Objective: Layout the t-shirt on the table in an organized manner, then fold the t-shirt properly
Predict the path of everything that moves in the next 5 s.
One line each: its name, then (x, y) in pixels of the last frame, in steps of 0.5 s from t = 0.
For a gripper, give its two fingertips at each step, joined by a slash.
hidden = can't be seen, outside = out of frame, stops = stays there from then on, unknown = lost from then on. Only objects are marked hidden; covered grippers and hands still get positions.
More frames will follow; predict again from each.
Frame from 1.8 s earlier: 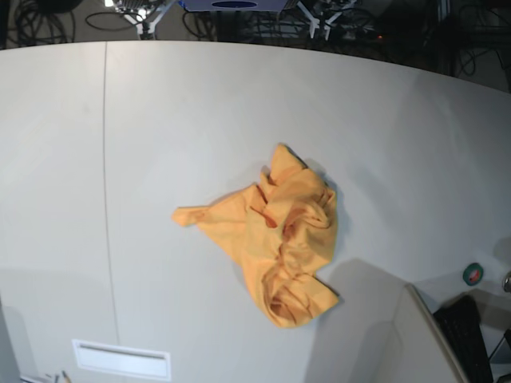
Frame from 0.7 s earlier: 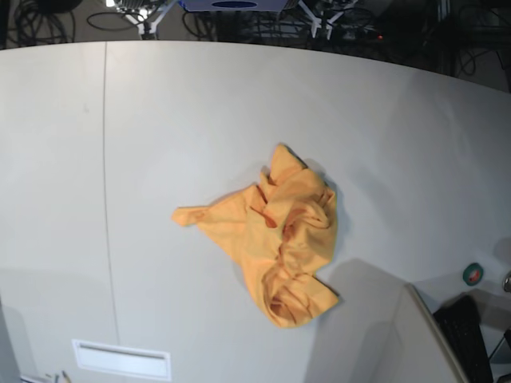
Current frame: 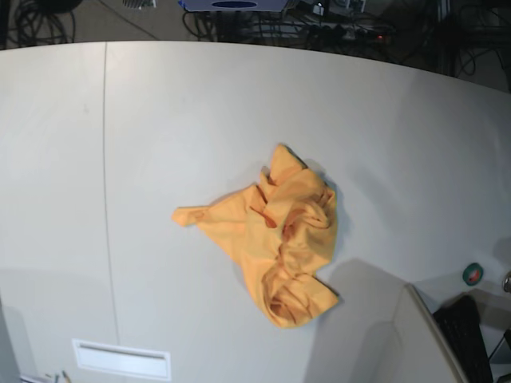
orange t-shirt: (278, 235) (278, 235) (278, 235) (278, 236) (279, 236) (280, 237) (260, 237) (229, 238) (238, 242) (261, 253) (247, 260)
robot's left gripper: outside outside (370, 39)/(369, 39) (378, 132)/(359, 131) (427, 151)/(410, 155) (437, 146)/(421, 151) (406, 151)/(390, 154) (326, 193)/(299, 191) (265, 230)/(227, 230) (337, 225)/(336, 225) (281, 299)/(279, 298)
robot's right gripper: outside outside (102, 56)/(102, 56) (192, 210)/(154, 213) (278, 238)/(239, 245) (258, 230)/(252, 230) (176, 281)/(175, 281) (171, 281)/(170, 281) (170, 272)/(169, 272) (167, 271)/(166, 271) (154, 290)/(152, 290)

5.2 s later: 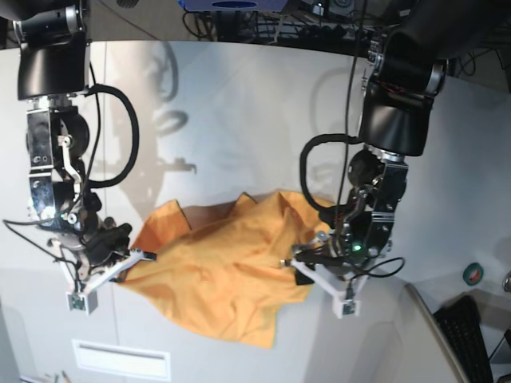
orange t-shirt: (232, 263) (238, 257) (232, 254) (204, 242) (201, 241) (199, 240) (209, 234) (225, 224) (241, 213) (245, 211) (240, 215)
robot's left gripper: (334, 274)/(302, 277) (355, 200)/(312, 202) (372, 166)/(349, 169) (337, 213)/(337, 213) (336, 214)/(336, 214) (276, 228)/(276, 228) (331, 189)/(331, 189) (401, 159)/(401, 159) (392, 174)/(392, 174) (353, 159)/(353, 159) (358, 171)/(358, 171)
robot's right gripper: (123, 284)/(121, 283) (125, 268)/(123, 268) (119, 258)/(118, 258) (85, 220)/(84, 220) (84, 217)/(82, 217) (84, 217)/(82, 217) (90, 224)/(88, 223) (134, 248)/(133, 248) (154, 236)/(127, 232) (153, 173)/(127, 170) (214, 176)/(204, 178)

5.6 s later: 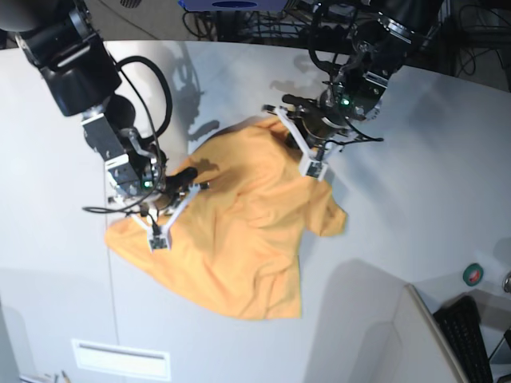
orange t-shirt: (234, 220) (223, 214) (227, 218) (231, 217) (234, 206) (236, 195) (237, 187) (237, 186) (238, 191) (208, 241) (170, 302)
robot's left gripper: (287, 139)/(287, 139) (313, 221)/(313, 221) (257, 243)/(257, 242) (245, 163)/(245, 163) (339, 173)/(339, 173) (439, 138)/(439, 138) (433, 133)/(433, 133) (375, 118)/(345, 121) (345, 140)/(344, 140) (378, 260)/(377, 260) (375, 346)/(375, 346)
robot's right gripper: (172, 217)/(171, 217) (190, 191)/(189, 192) (213, 157)/(212, 157) (154, 226)/(153, 226) (157, 197)/(156, 197) (199, 109)/(167, 110) (222, 105)/(191, 108) (201, 99)/(199, 99) (192, 116)/(190, 116) (147, 242)/(145, 242) (58, 315)/(56, 315)

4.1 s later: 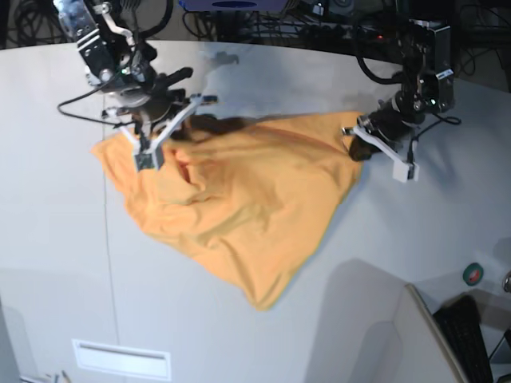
orange t-shirt: (238, 192) (200, 253) (162, 314) (146, 357) (164, 301) (173, 260) (175, 259) (176, 259) (176, 259) (176, 259) (178, 247)
robot's left gripper: (358, 160)/(358, 160) (387, 288)/(386, 288) (382, 367)/(382, 367) outside (353, 277)/(352, 277) (338, 242)/(337, 242) (351, 227)/(327, 229) (394, 213)/(354, 223) (401, 194)/(363, 206) (370, 184)/(335, 201) (357, 190)/(357, 190)
robot's right gripper: (176, 145)/(174, 145) (134, 259)/(132, 259) (44, 336)/(42, 336) outside (25, 253)/(23, 252) (40, 251)/(39, 250) (34, 239)/(9, 232) (37, 192)/(9, 190) (51, 185)/(35, 185) (60, 182)/(59, 182) (41, 166)/(40, 166)

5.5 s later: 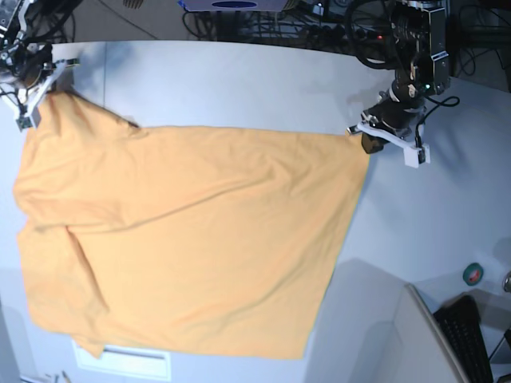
orange t-shirt: (181, 231) (179, 224) (178, 223) (178, 219) (176, 208) (177, 201) (181, 206) (186, 210) (189, 216) (190, 221) (190, 223)
robot's left gripper: (368, 147)/(367, 147) (368, 147)/(368, 147) (369, 147)/(368, 147) (369, 147)/(368, 147) (371, 128)/(371, 128) (391, 107)/(391, 107) (395, 109)/(395, 109) (386, 167)/(385, 167) (381, 191)/(380, 191) (380, 204)/(379, 204) (372, 227)/(372, 227)
robot's right gripper: (51, 93)/(51, 93) (69, 78)/(55, 79) (42, 119)/(25, 113) (47, 114)/(34, 108) (28, 85)/(28, 85) (31, 71)/(31, 71) (28, 74)/(27, 74) (34, 159)/(34, 159) (47, 187)/(46, 187) (50, 206)/(50, 206) (53, 210)/(52, 210)

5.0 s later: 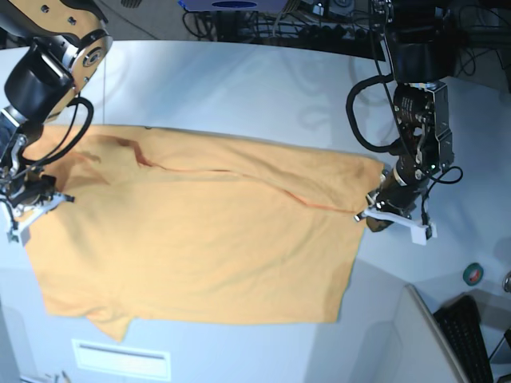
orange t-shirt: (190, 223) (190, 223) (190, 223) (190, 223) (192, 221) (197, 205) (203, 178) (207, 170) (211, 161) (213, 156) (213, 156)
robot's left gripper: (372, 227)/(372, 227) (369, 230)/(364, 233) (402, 185)/(369, 205) (391, 153)/(363, 176) (367, 171)/(365, 173) (384, 137)/(383, 138) (392, 114)/(391, 115) (409, 103)/(407, 104) (423, 89)/(397, 107) (469, 136)/(435, 157) (411, 164)/(411, 164)
robot's right gripper: (53, 210)/(52, 210) (52, 214)/(37, 208) (7, 180)/outside (30, 136)/(20, 117) (24, 146)/(22, 139) (29, 126)/(28, 125) (35, 82)/(34, 81) (39, 78)/(38, 77) (38, 86)/(24, 75) outside (32, 220)/(16, 207)

